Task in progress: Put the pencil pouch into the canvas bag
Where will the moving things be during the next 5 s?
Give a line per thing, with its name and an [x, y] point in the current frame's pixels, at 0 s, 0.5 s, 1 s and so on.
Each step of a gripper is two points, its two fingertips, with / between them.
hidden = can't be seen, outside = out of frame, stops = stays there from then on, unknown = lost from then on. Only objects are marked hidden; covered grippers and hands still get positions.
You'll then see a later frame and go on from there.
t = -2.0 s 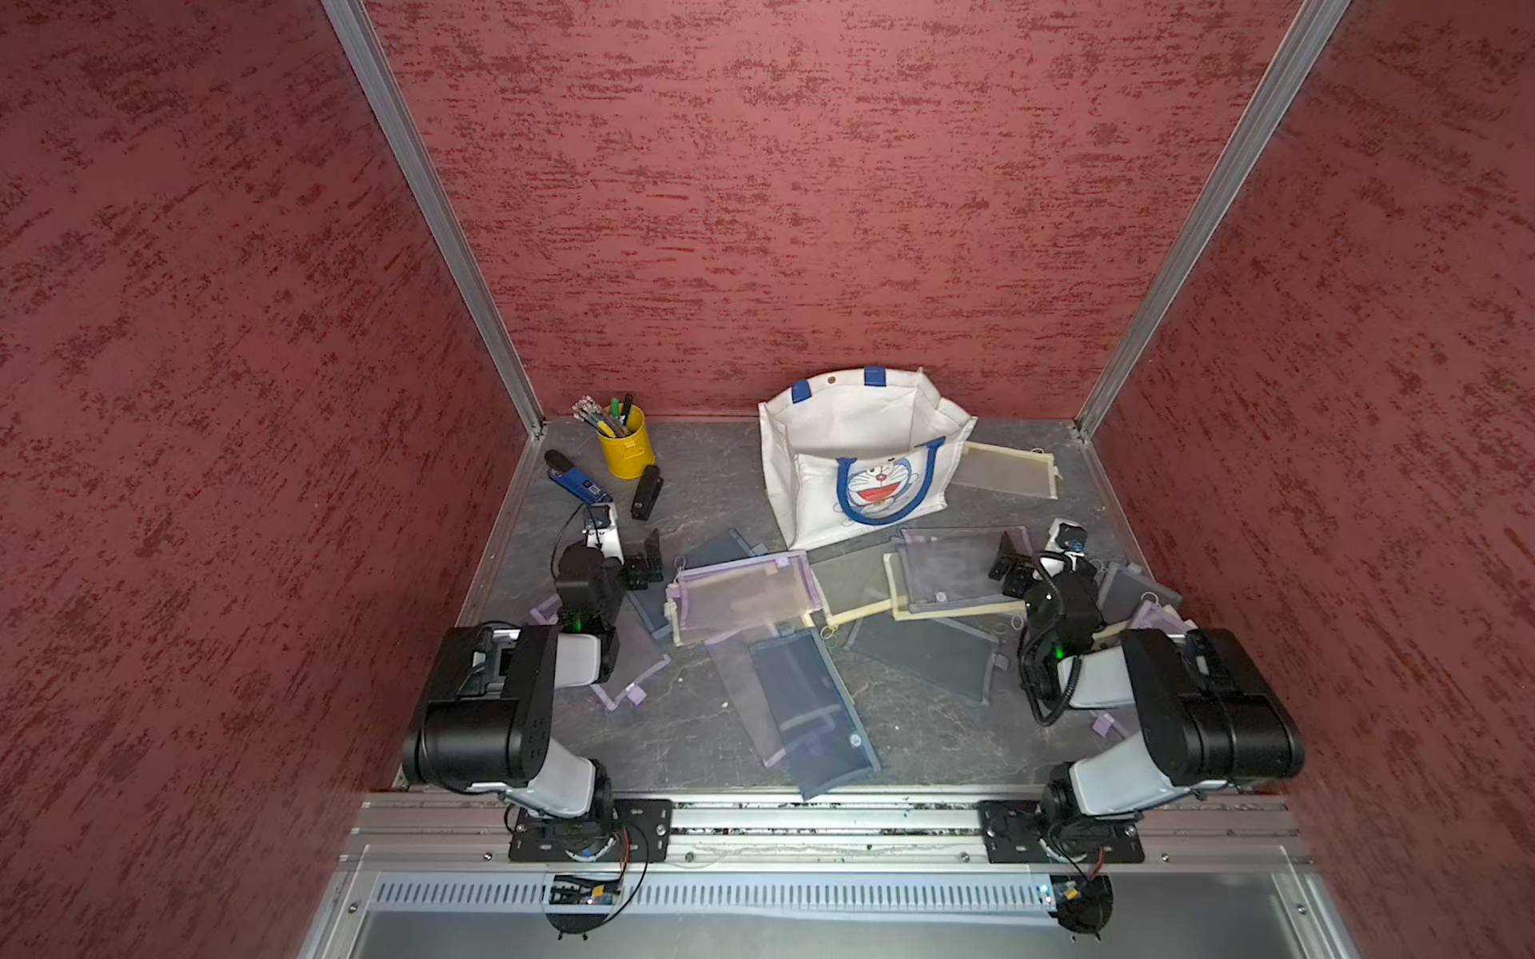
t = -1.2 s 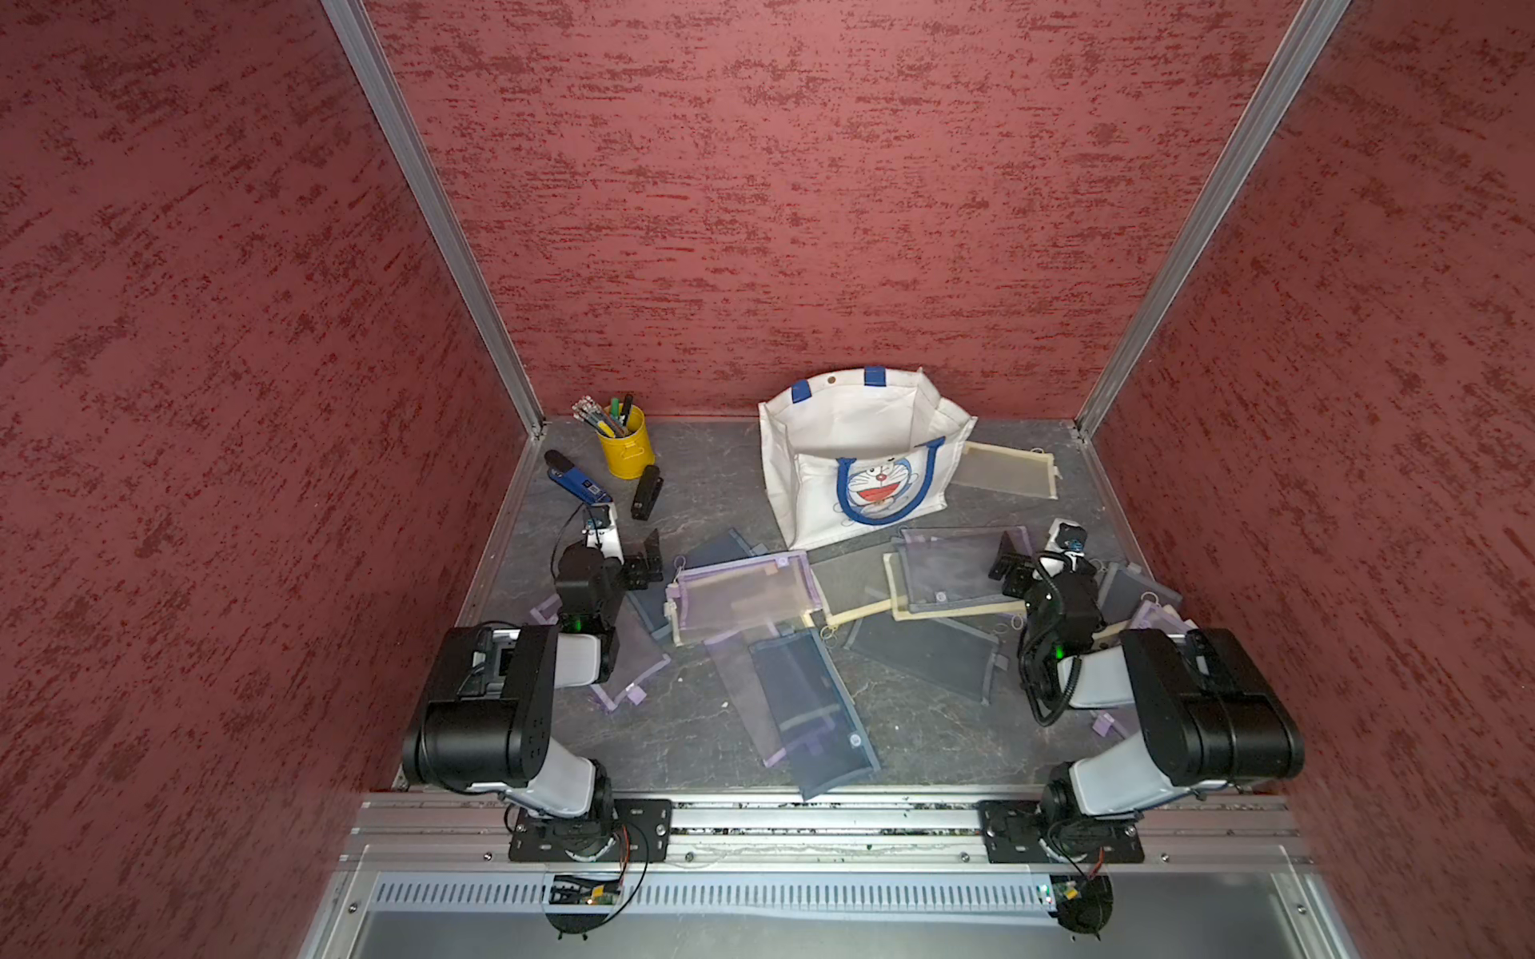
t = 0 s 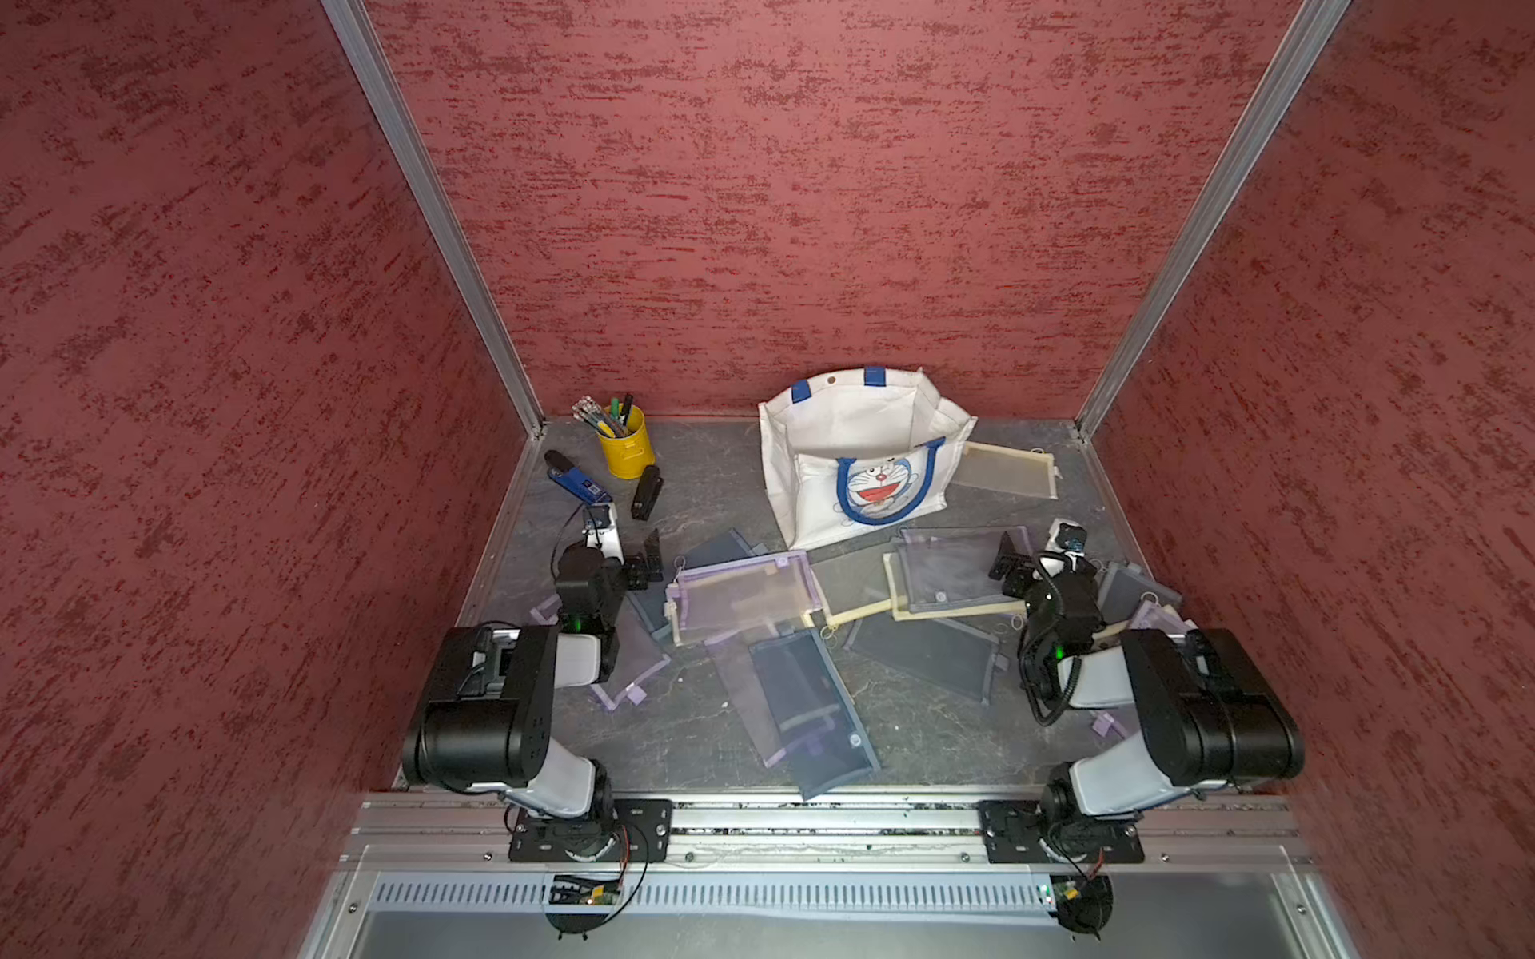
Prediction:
blue mesh pouch: [811, 710] [811, 710] [811, 710] [811, 710] [811, 710] [811, 710] [811, 710] [812, 709] [814, 706] [798, 690] [788, 682]
robot's left gripper: [600, 535]/[656, 533] [600, 535]/[656, 533] [600, 535]/[656, 533] [600, 535]/[656, 533] [600, 535]/[656, 532] [677, 497]/[735, 491] [732, 667]/[780, 643] [741, 717]/[772, 690] [787, 720]/[796, 715] [787, 688]/[788, 687] [753, 715]/[775, 700]
robot's right gripper: [1010, 535]/[1067, 549] [1010, 535]/[1067, 549] [1010, 535]/[1067, 549] [1010, 535]/[1067, 549] [1013, 533]/[1070, 547] [1001, 469]/[1057, 487] [852, 620]/[900, 629] [819, 656]/[863, 663] [816, 679]/[852, 687] [816, 665]/[847, 671] [811, 681]/[843, 689]

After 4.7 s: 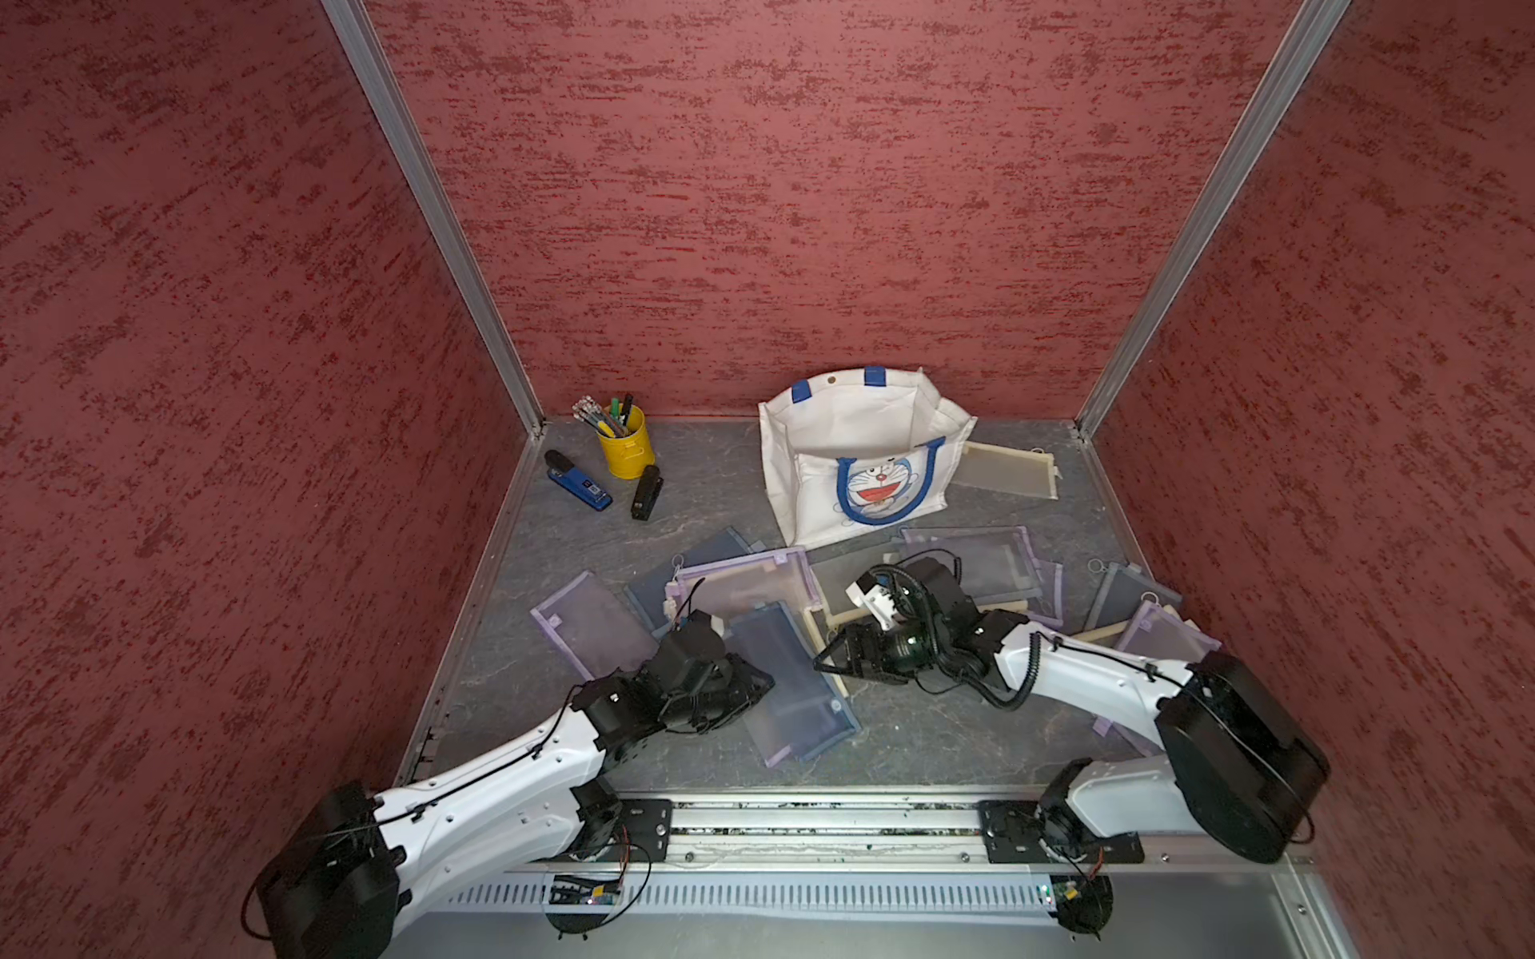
blue mesh pouch: [787, 681] [789, 683] [784, 681] [780, 647] [803, 496] [844, 355] [868, 391] [867, 419] [866, 447] [860, 458] [856, 458]
robot's left gripper: [762, 691]/[773, 683] [756, 722]/[778, 708] [762, 698]/[774, 690] [781, 675]/[782, 674] [800, 489]/[801, 489] [856, 340]/[857, 340] [851, 411]/[852, 411] [841, 408]/[854, 422] [816, 427]/[863, 459] [830, 637]/[880, 655] [816, 652]/[863, 651]
robot's right gripper: [814, 667]/[845, 673] [809, 684]/[838, 692] [810, 689]/[830, 694] [801, 681]/[822, 685] [862, 554]/[896, 559] [903, 552]/[948, 561] [917, 567]/[963, 578] [934, 554]/[983, 567] [929, 576]/[978, 589] [917, 618]/[965, 629] [889, 632]/[930, 646]

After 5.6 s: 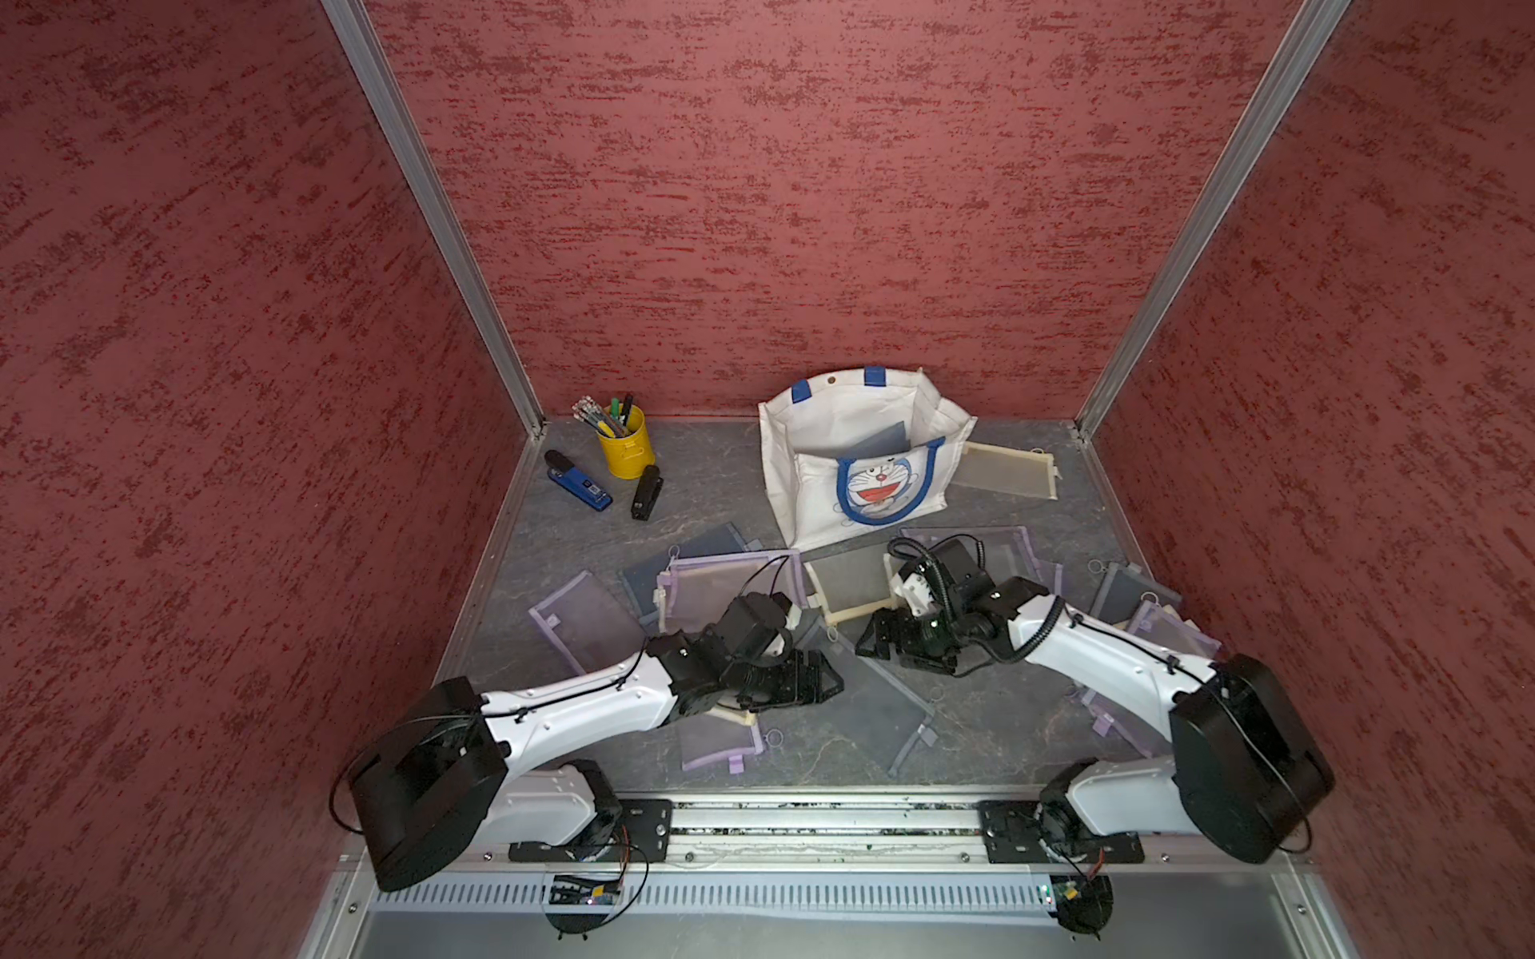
grey mesh pouch: [866, 698] [858, 699] [848, 684] [837, 602] [848, 522] [859, 441] [866, 402] [866, 425] [865, 444] stops
grey mesh pouch: [967, 568] [967, 568] [967, 568] [967, 568] [967, 568] [967, 568] [967, 568] [967, 568] [960, 572] [926, 590] [892, 608]
yellow-edged mesh pouch: [955, 583] [955, 583] [955, 583] [955, 583] [955, 583] [955, 583] [955, 583] [955, 583] [948, 586] [913, 605] [878, 624]
yellow-edged mesh pouch: [859, 583] [859, 583] [859, 583] [859, 583] [859, 583] [859, 583] [859, 583] [859, 583] [854, 582] [830, 581] [806, 580]
purple-edged mesh pouch: [734, 590] [734, 590] [734, 590] [734, 590] [734, 590] [734, 590] [734, 590] [734, 590] [728, 590] [698, 590] [668, 590]
robot's left gripper: [798, 693]/[841, 687] [801, 721]/[839, 707] [835, 693]/[851, 682] [832, 575]/[833, 575] [842, 380]/[843, 380] [867, 362]/[869, 363] [850, 396]/[854, 400] [843, 383]/[875, 412] [811, 513]/[859, 533] [770, 574]/[820, 574] [797, 629]/[837, 622]
robot's right gripper: [858, 651]/[901, 663] [857, 665]/[889, 671] [864, 693]/[877, 696] [856, 597]/[884, 600] [901, 519]/[946, 529] [925, 533]/[974, 543] [932, 531]/[982, 542] [937, 516]/[986, 529] [916, 557]/[958, 570] [839, 598]/[877, 608] [864, 564]/[904, 574]

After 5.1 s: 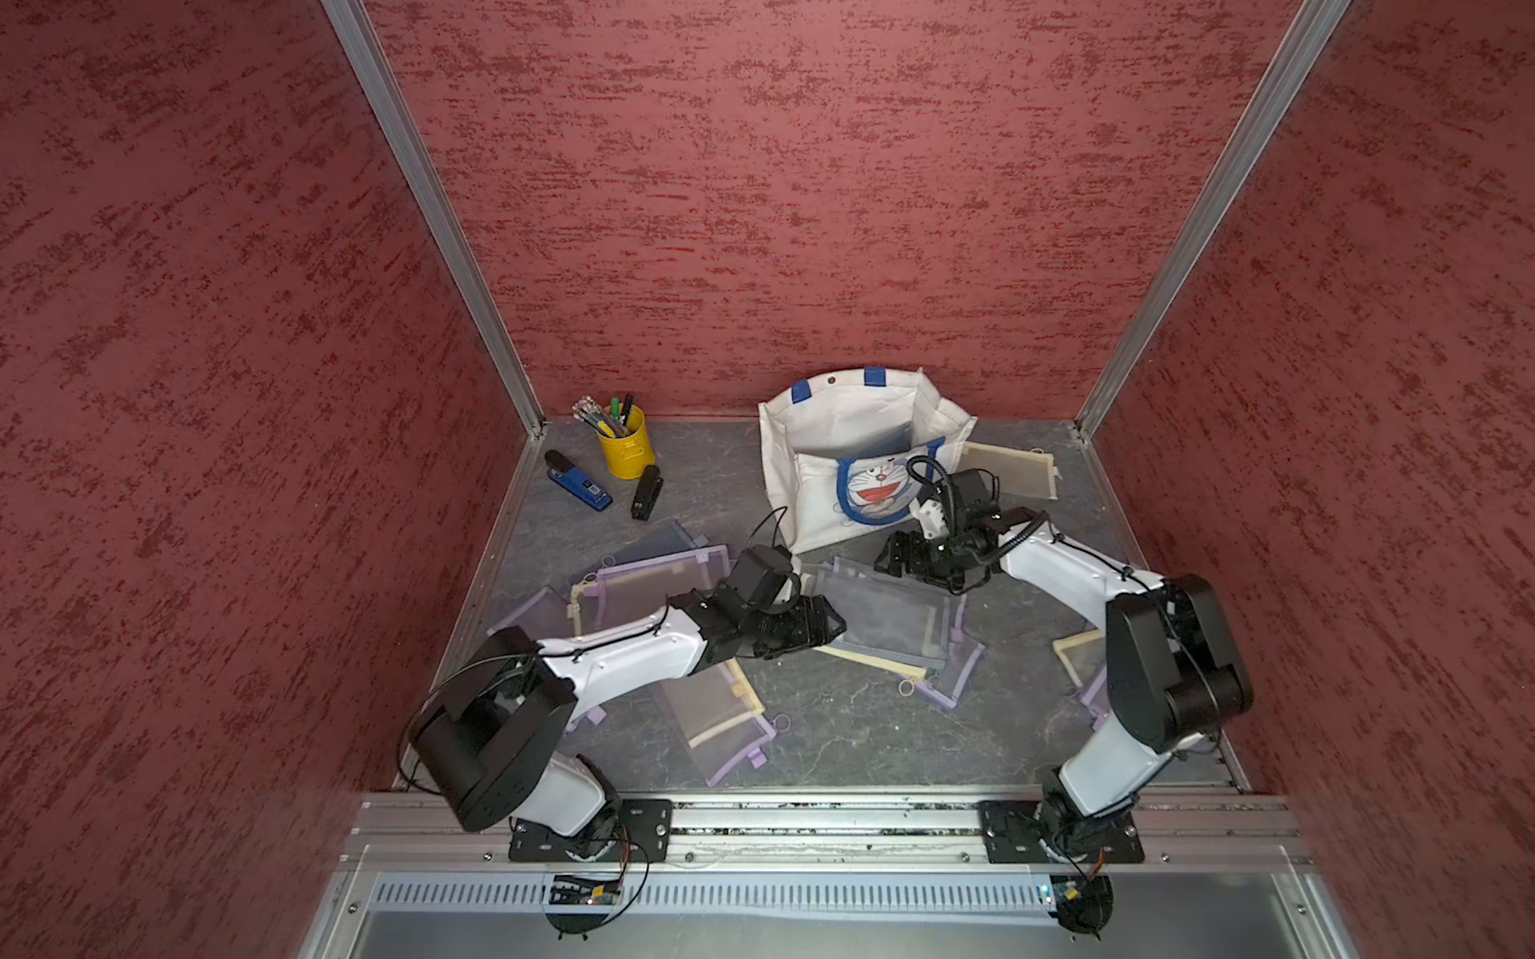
grey mesh pouch: [885, 611] [892, 631] [895, 636] stops
robot's left gripper: [806, 637]/[844, 627] [828, 640]/[860, 621] stops
robot's right gripper: [875, 567]/[915, 576] [886, 613]/[919, 618] [889, 620]/[919, 625] [897, 625]/[937, 628] [894, 636]/[931, 641] [892, 637]/[932, 641] [893, 635]/[908, 637] [895, 634]/[909, 635] [894, 635]/[911, 635] [890, 628]/[910, 629] [885, 631]/[886, 631]

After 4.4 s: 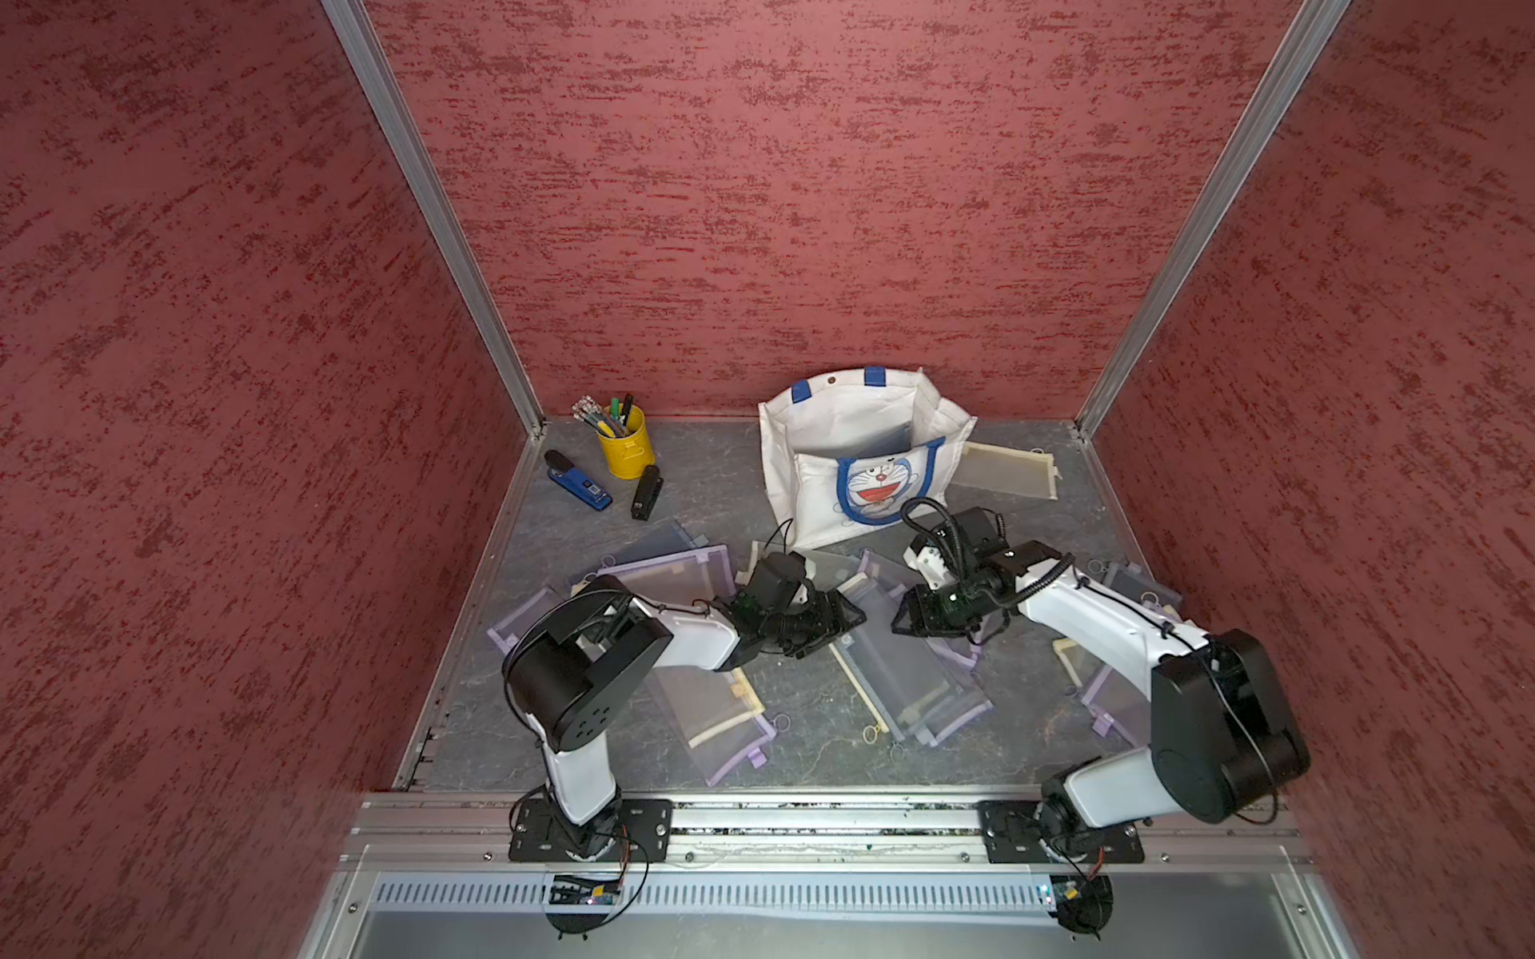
grey mesh pouch: [902, 655] [897, 652] [892, 616] [868, 535] [856, 471] [844, 407] [832, 343] [854, 311] [859, 360] [859, 420] [861, 444]
robot's left gripper: [835, 635]/[863, 618] [835, 635]/[864, 618] [816, 605]/[856, 584] [800, 548]/[841, 536] [824, 520]/[854, 512] [836, 471]/[837, 471] [813, 363]/[815, 364] [831, 306]/[833, 307] [834, 375]/[836, 376] [831, 420]/[838, 426] [822, 394]/[856, 422]
robot's right gripper: [892, 630]/[914, 630] [885, 631]/[889, 631] [888, 595]/[888, 595] [875, 518]/[875, 518] [859, 489]/[859, 489] [863, 471]/[869, 470] [890, 422]/[928, 419] [923, 435]/[975, 436] [928, 446]/[982, 447] [930, 449]/[985, 451] [932, 480]/[986, 482]

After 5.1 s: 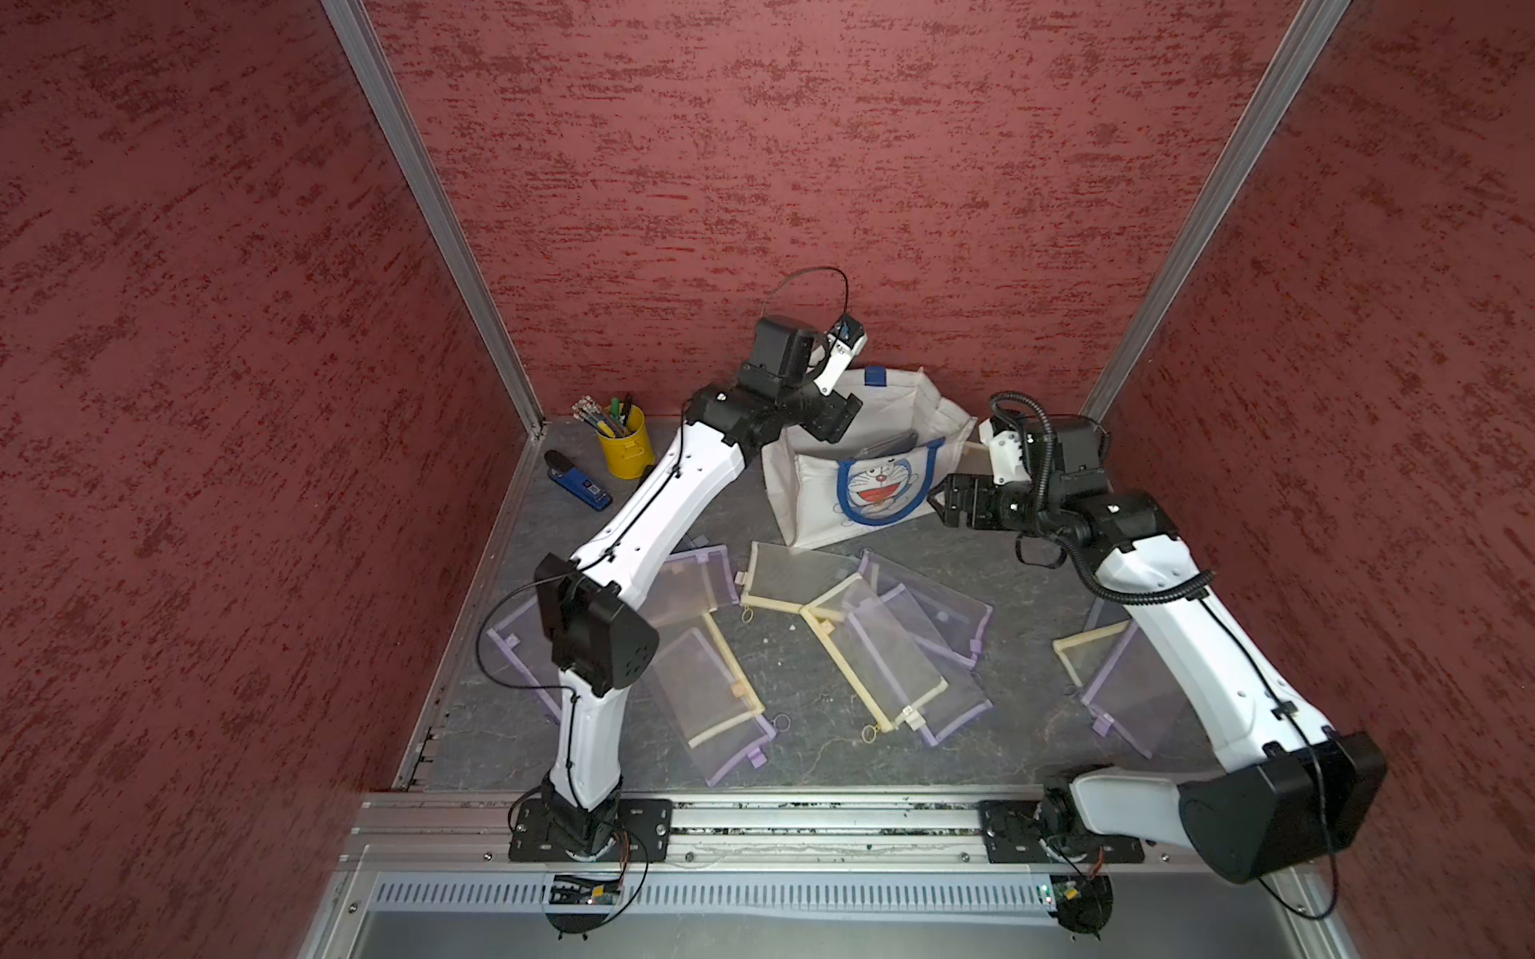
yellow-edged mesh pouch: [878, 657] [878, 657] [878, 657] [883, 657] [871, 581] [852, 522] [843, 395] [858, 387] [869, 430] [871, 454] [871, 456]
robot's left gripper: [820, 378]/[859, 407] [809, 572]/[854, 586] [806, 649]/[842, 638] [833, 635]/[860, 616] [805, 574]/[829, 560] [841, 522]/[848, 522] [829, 398]/[830, 398] [839, 372]/[840, 372] [844, 408]/[850, 414] [838, 414]/[858, 433] [845, 530]/[890, 560]
robot's right gripper: [931, 496]/[985, 499] [904, 574]/[945, 583] [864, 615]/[899, 622] [864, 620]/[880, 623] [867, 558]/[868, 558] [851, 480]/[851, 480] [880, 447]/[918, 449] [920, 492]/[973, 498] [926, 502]/[980, 507] [924, 517]/[978, 522] [910, 604]/[955, 611]

